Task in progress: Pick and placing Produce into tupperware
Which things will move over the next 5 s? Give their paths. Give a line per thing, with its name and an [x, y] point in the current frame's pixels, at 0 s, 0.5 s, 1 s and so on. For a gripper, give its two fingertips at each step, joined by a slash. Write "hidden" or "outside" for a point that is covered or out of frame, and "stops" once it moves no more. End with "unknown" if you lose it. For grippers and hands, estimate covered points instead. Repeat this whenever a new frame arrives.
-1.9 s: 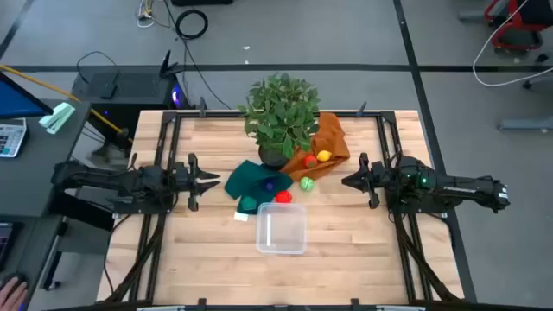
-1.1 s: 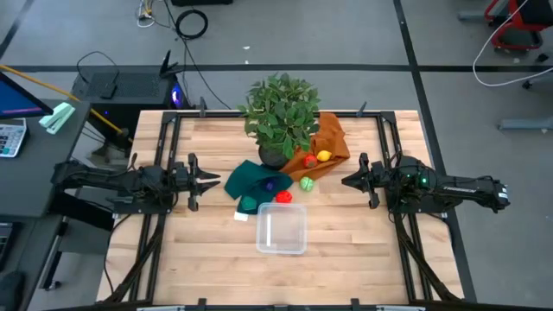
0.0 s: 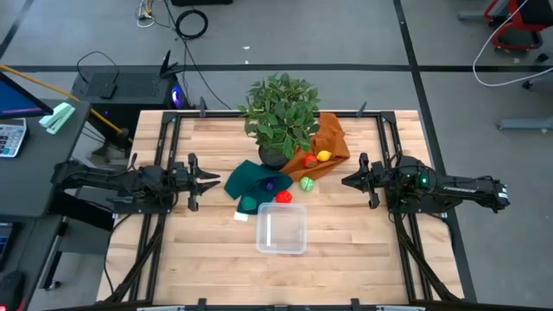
robot's right gripper: [341, 182]/[341, 182] [341, 182]/[341, 182] [341, 182]/[341, 182] [341, 182]/[341, 182] [341, 182]/[341, 182] [341, 182]/[341, 182] [341, 181]/[341, 181] [341, 181]/[341, 181] [342, 180]/[342, 180] [346, 170]/[346, 170] [336, 161]/[336, 161]

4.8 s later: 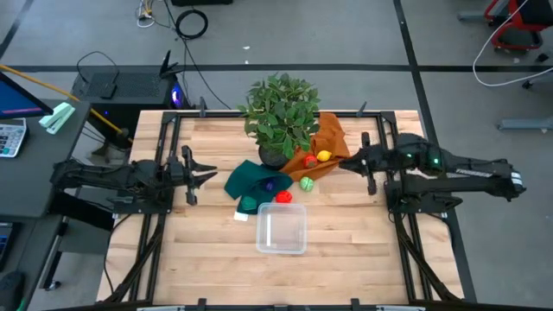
robot's left gripper: [218, 168]/[219, 172] [226, 172]/[227, 177] [235, 173]/[236, 177] [238, 169]/[238, 174] [236, 171]/[237, 175] [238, 195]/[238, 198] [239, 198]/[240, 201] [244, 194]/[245, 205] [247, 192]/[249, 209] stops
robot's right gripper: [337, 165]/[337, 165] [339, 156]/[339, 156] [348, 147]/[348, 147] stops

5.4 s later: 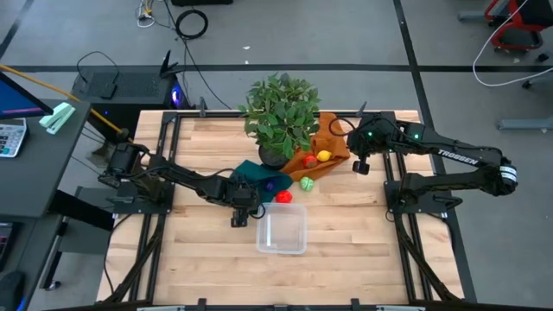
green toy pepper: hidden hidden hidden [249, 211] [266, 221] [281, 220] [291, 217] [288, 219] [283, 224] stops
robot's left gripper: [248, 196]/[248, 210] [247, 197]/[247, 210] [246, 195]/[246, 208] [248, 204]/[247, 217] [271, 213]/[270, 228] [286, 207]/[284, 222] [293, 210]/[291, 224] [284, 214]/[282, 227] [280, 220]/[278, 233] stops

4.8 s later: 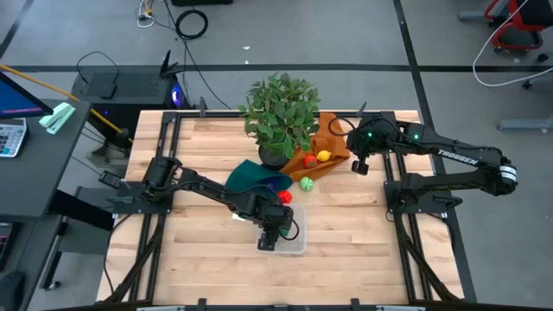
robot's left gripper: [279, 223]/[277, 237] [280, 223]/[278, 237] [280, 223]/[277, 236] [284, 221]/[281, 235] [276, 220]/[274, 234] [277, 219]/[274, 232] [272, 206]/[271, 215] [256, 198]/[257, 204] [234, 179]/[235, 183] [239, 173]/[241, 177] [239, 171]/[242, 177]
robot's right gripper: [348, 148]/[348, 148] [348, 148]/[348, 148] [348, 148]/[348, 148] [348, 148]/[348, 148] [348, 149]/[348, 149] [348, 149]/[348, 149] [349, 150]/[349, 150] [350, 151]/[350, 151] [351, 153]/[351, 153] [340, 155]/[340, 155] [329, 154]/[330, 149]

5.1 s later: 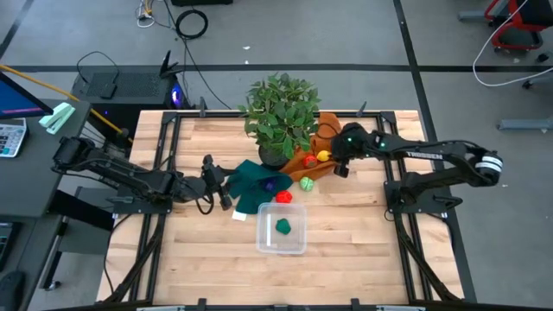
robot's right gripper: [328, 156]/[329, 150] [325, 150]/[327, 143] [323, 154]/[326, 142] [325, 160]/[327, 147] [323, 161]/[326, 149] [322, 166]/[325, 155] [321, 163]/[323, 155] [322, 163]/[323, 156] [323, 163]/[324, 156] [325, 156]/[327, 150] [326, 158]/[328, 151]

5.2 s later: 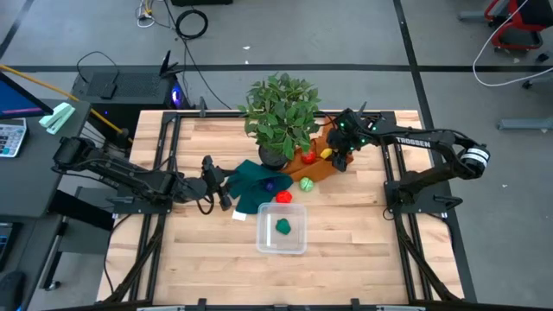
yellow toy lemon: [327, 154] [327, 155] [326, 161] [326, 163] stops
robot's right gripper: [326, 158]/[328, 151] [326, 159]/[328, 153] [326, 160]/[328, 153] [328, 158]/[329, 151] [325, 164]/[327, 157] [326, 166]/[328, 159] [326, 167]/[327, 161] stops

